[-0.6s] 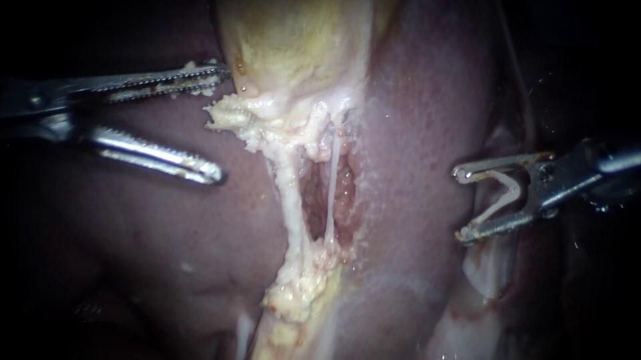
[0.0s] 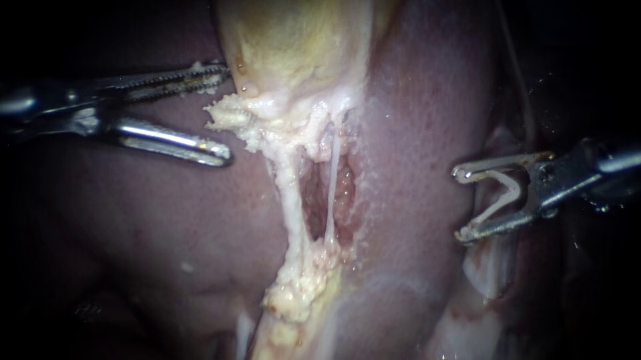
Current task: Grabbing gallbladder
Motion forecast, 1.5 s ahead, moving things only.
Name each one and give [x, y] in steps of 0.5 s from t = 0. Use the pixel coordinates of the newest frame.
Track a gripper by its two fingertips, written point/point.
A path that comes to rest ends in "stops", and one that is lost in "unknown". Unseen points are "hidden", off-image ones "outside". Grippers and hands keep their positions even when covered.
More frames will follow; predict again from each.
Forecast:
yellowish gallbladder: [298, 58] [302, 56] [306, 58] [283, 55]
left gripper: [227, 70]/[229, 156] [241, 95]/[258, 153] [264, 118]/[271, 136] [224, 97]/[225, 106]

